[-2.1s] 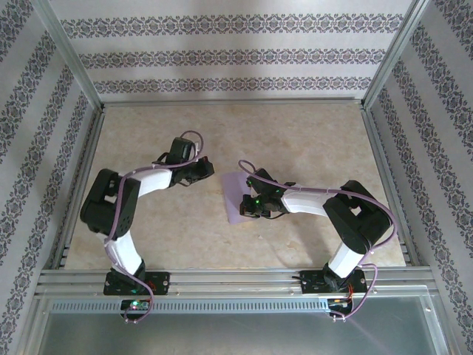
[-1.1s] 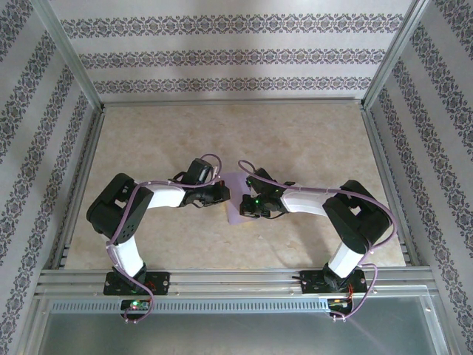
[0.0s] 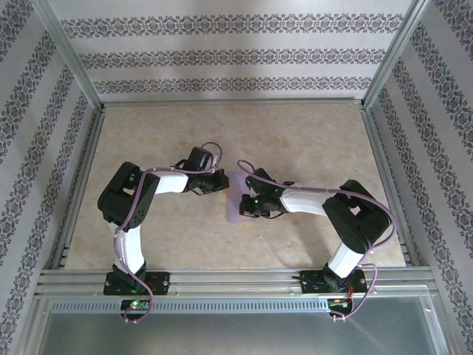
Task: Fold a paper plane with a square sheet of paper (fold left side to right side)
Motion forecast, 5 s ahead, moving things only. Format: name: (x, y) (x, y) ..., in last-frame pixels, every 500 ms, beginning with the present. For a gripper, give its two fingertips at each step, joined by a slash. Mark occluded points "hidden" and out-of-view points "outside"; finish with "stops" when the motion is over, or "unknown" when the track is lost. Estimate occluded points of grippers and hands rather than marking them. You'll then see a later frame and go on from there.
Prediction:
robot's left gripper: (228, 185)/(228, 185) (222, 175)/(222, 175) (230, 197)/(231, 197) (229, 201)/(229, 201) (229, 202)/(230, 201) (229, 201)/(230, 201) (229, 201)/(230, 201) (229, 202)/(230, 202) (229, 202)/(230, 202) (226, 200)/(231, 199) (232, 199)/(244, 204)
robot's right gripper: (242, 213)/(242, 213) (241, 213)/(245, 214) (251, 196)/(259, 198) (266, 208)/(275, 211) (262, 217)/(270, 220) (254, 215)/(262, 219) (248, 209)/(255, 212) (248, 202)/(254, 206) (248, 197)/(252, 200) (251, 198)/(251, 198) (252, 197)/(253, 197)

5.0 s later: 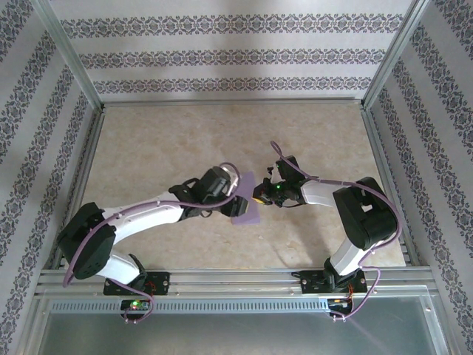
robot's left gripper: (233, 200)/(245, 205) (246, 207)/(260, 221) (250, 210)/(255, 216) (254, 214)/(254, 214) (252, 212)/(252, 212) (251, 213)/(251, 213) (250, 212)/(250, 212) (244, 209)/(244, 209) (239, 210)/(239, 210) stops
robot's right gripper: (252, 197)/(253, 197) (254, 198)/(254, 198) (254, 197)/(254, 198) (254, 196)/(255, 196) (272, 183)/(277, 186) (262, 215)/(262, 216) (257, 222)/(258, 223) stops

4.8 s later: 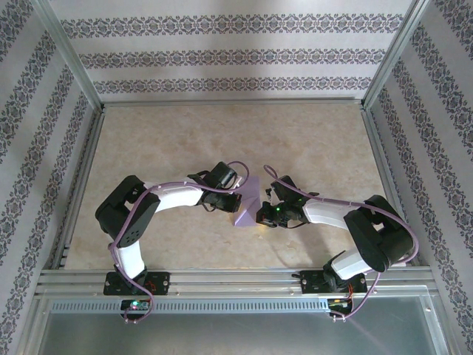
robot's left gripper: (237, 207)/(237, 207) (237, 206)/(237, 206) (237, 206)/(237, 207) (238, 205)/(238, 206) (238, 205)/(238, 206) (238, 206)/(238, 206) (238, 206)/(238, 206) (236, 202)/(239, 203) (237, 202)/(237, 202) (241, 217)/(241, 217) (243, 216)/(243, 216)
robot's right gripper: (257, 222)/(257, 222) (257, 222)/(257, 222) (257, 222)/(257, 222) (258, 216)/(259, 217) (249, 200)/(249, 200) (246, 202)/(246, 203) (248, 205)/(248, 205) stops

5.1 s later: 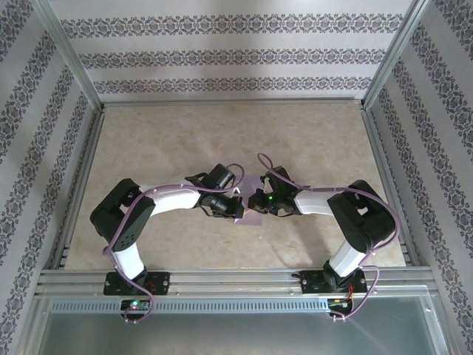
robot's right gripper: (248, 206)/(249, 206) (248, 206)/(249, 206) (248, 206)/(249, 206) (248, 206)/(249, 206) (248, 206)/(249, 206) (247, 202)/(247, 202) (242, 209)/(242, 209) (243, 210)/(243, 210) (252, 204)/(252, 204) (268, 195)/(268, 195) (251, 204)/(252, 205)

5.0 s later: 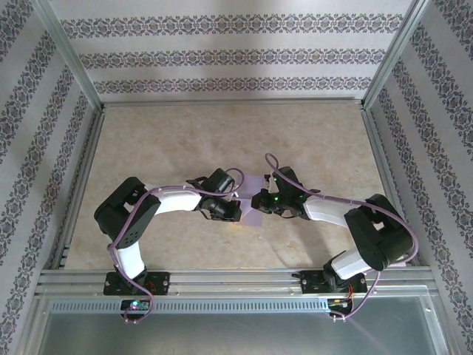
robot's left gripper: (239, 220)/(239, 220) (239, 220)/(239, 220) (239, 220)/(239, 220) (240, 218)/(241, 218) (246, 216)/(246, 216) (247, 215)/(247, 215) (245, 217)/(245, 217) (240, 222)/(240, 222) (237, 223)/(238, 223) (231, 213)/(235, 212) (238, 201)/(244, 201)
robot's right gripper: (252, 204)/(252, 204) (251, 208)/(251, 208) (249, 201)/(249, 202) (249, 205)/(250, 206) (250, 205)/(250, 205) (250, 205)/(250, 205) (250, 205)/(250, 205) (250, 205)/(250, 205) (250, 206)/(250, 206) (252, 192)/(256, 193) (265, 191)/(279, 197)

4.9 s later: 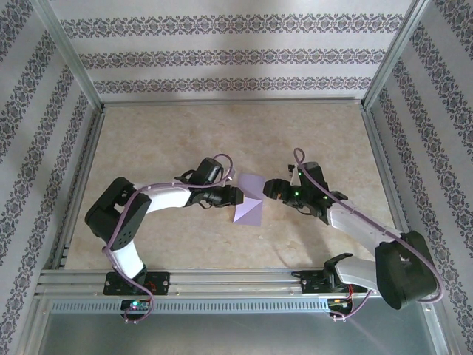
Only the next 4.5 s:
purple paper sheet: (249, 200) (249, 199) (248, 198) (248, 196) (250, 184) (258, 149) (252, 148) (245, 147) (233, 155) (225, 172)
robot's left gripper: (237, 202)/(243, 201) (241, 199)/(241, 199) (239, 194)/(239, 194) (237, 195)/(238, 194) (217, 186)/(231, 182) (223, 164)/(229, 155) (235, 160)/(237, 152) (236, 155)/(237, 154) (228, 160)/(228, 160) (219, 176)/(219, 176)
robot's right gripper: (264, 189)/(278, 194) (264, 198)/(273, 202) (249, 199)/(258, 203) (244, 194)/(248, 196) (249, 183)/(249, 183) (260, 143)/(260, 143) (244, 147)/(245, 147) (246, 146)/(248, 147) (273, 161)/(282, 164) (299, 179)/(325, 185)

